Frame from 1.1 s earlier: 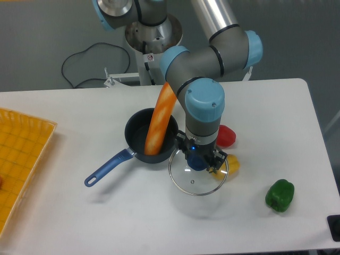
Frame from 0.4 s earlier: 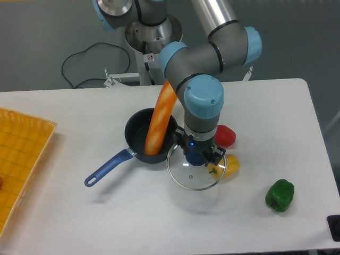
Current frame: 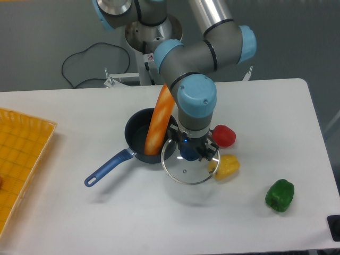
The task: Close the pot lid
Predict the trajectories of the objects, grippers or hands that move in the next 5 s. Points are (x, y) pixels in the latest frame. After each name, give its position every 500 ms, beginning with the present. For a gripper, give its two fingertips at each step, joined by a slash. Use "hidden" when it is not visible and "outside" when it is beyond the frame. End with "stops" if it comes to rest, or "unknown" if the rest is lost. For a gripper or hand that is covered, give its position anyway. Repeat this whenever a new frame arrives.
glass pot lid with blue knob: (190, 159) (176, 147) (165, 135) (163, 129) (162, 122) (159, 120) (158, 121) (158, 123) (158, 124) stops
gripper: (197, 157)/(186, 150) (183, 146)/(172, 139) (171, 135)/(160, 127) (167, 126)/(157, 119) (167, 123)/(157, 116) (162, 121)/(152, 114) (160, 122)/(151, 115) (162, 124)/(152, 117) (160, 126)/(151, 119) (160, 127)/(151, 120) (160, 128)/(150, 121)

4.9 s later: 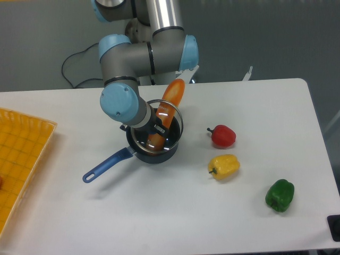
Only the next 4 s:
gripper: (160, 128)/(150, 121) (161, 129)/(149, 120) (163, 131)/(146, 119) (163, 131)/(145, 119) (165, 134)/(143, 118) (174, 137)/(149, 123) (198, 135)/(169, 123) (219, 141)/(193, 125) (239, 147)/(215, 128)

